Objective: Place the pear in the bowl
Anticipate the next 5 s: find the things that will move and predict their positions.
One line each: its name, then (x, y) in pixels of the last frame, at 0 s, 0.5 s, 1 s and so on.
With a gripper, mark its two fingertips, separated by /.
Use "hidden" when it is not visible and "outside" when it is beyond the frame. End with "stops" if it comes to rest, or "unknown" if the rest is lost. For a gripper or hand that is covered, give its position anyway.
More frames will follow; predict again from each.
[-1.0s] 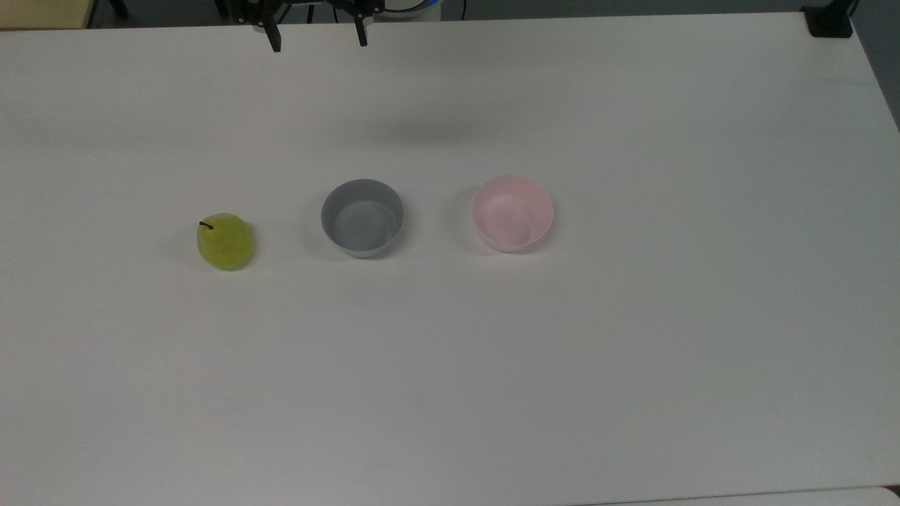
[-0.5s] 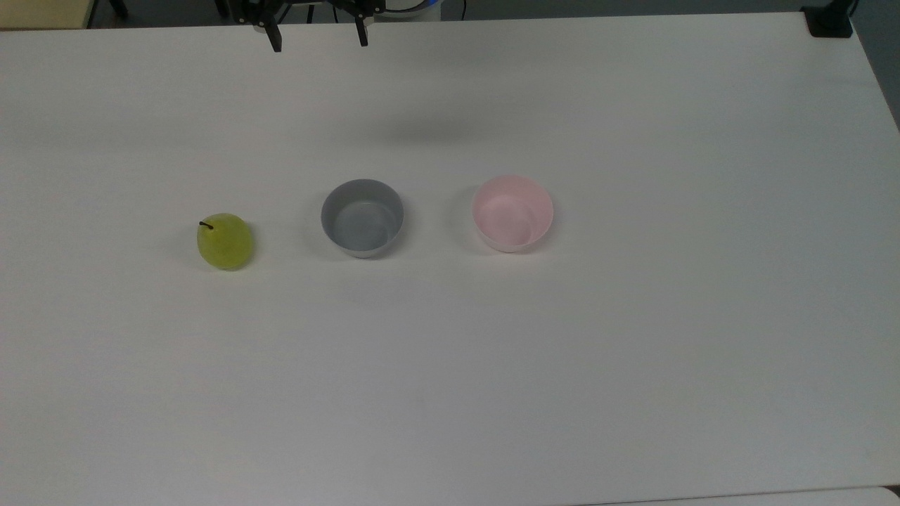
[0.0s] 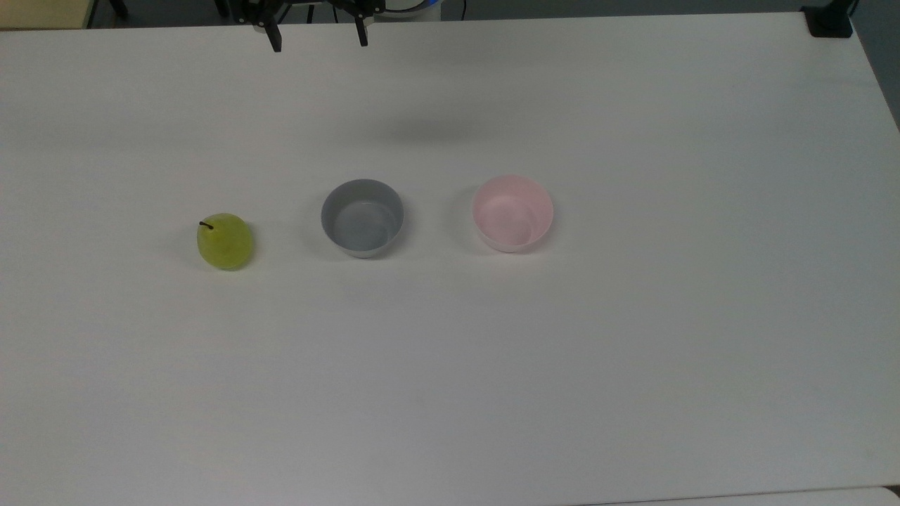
green pear: (225, 242) (225, 242) (225, 242) (225, 242) (225, 242) (225, 242) (225, 242) (221, 243) (219, 195) (238, 129) (296, 79)
gripper: (283, 47)/(361, 42) (269, 51)/(346, 36) (234, 53)/(309, 28) (172, 94)/(249, 76) (162, 155)/(236, 143) (171, 211)/(240, 201) (188, 242)/(242, 236) (196, 243)/(234, 239) (191, 196)/(231, 191) (208, 119)/(250, 114) (257, 62)/(301, 56)

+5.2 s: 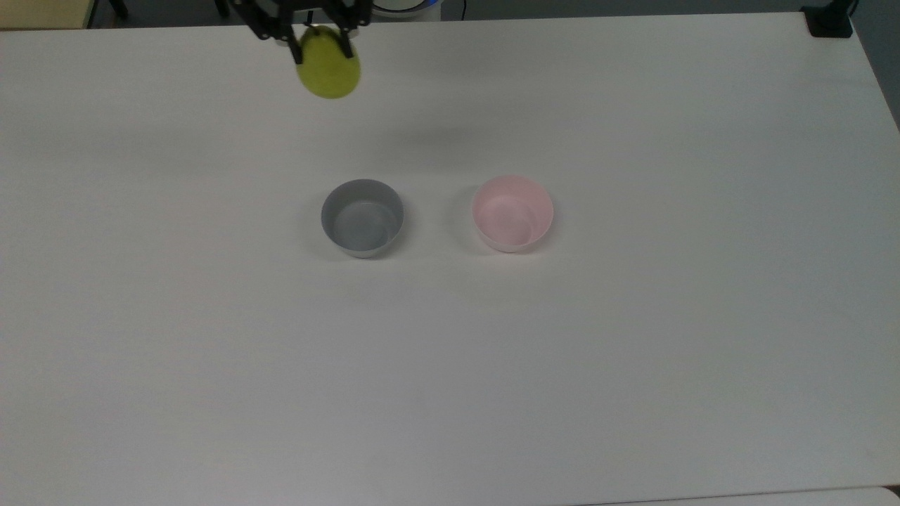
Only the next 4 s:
green pear: (328, 62) (412, 76) (486, 129) (512, 178) (517, 212) (513, 218) stops
gripper: (299, 58)/(343, 53) (388, 64)/(432, 58) (471, 121)/(512, 116) (499, 192)/(536, 187) (504, 217)/(539, 212) (498, 223)/(536, 218) (481, 213)/(544, 207) (427, 139)/(497, 139) (333, 51)/(408, 60)

